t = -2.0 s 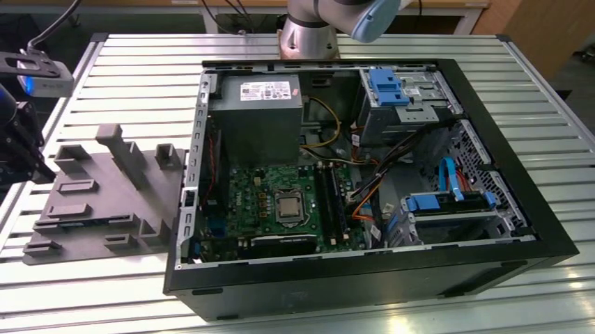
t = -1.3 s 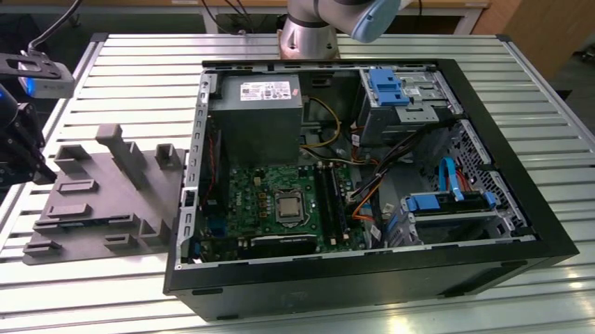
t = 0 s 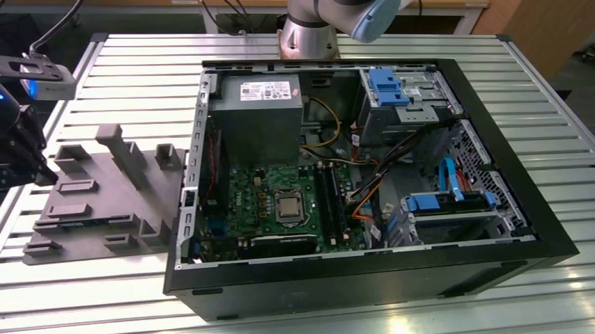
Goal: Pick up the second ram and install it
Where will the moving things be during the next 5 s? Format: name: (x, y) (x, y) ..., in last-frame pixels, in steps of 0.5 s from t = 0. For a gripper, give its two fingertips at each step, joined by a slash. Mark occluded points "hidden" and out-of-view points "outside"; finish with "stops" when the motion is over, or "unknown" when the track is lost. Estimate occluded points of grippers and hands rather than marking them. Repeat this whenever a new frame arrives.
gripper: (47, 186)/(47, 187) (48, 187)/(48, 187) (48, 187)/(48, 188) (49, 188)/(49, 188) (50, 188)/(50, 189) (50, 189)/(50, 189) (51, 189)/(51, 190) (52, 190)/(52, 191) (53, 192)/(53, 192) stops

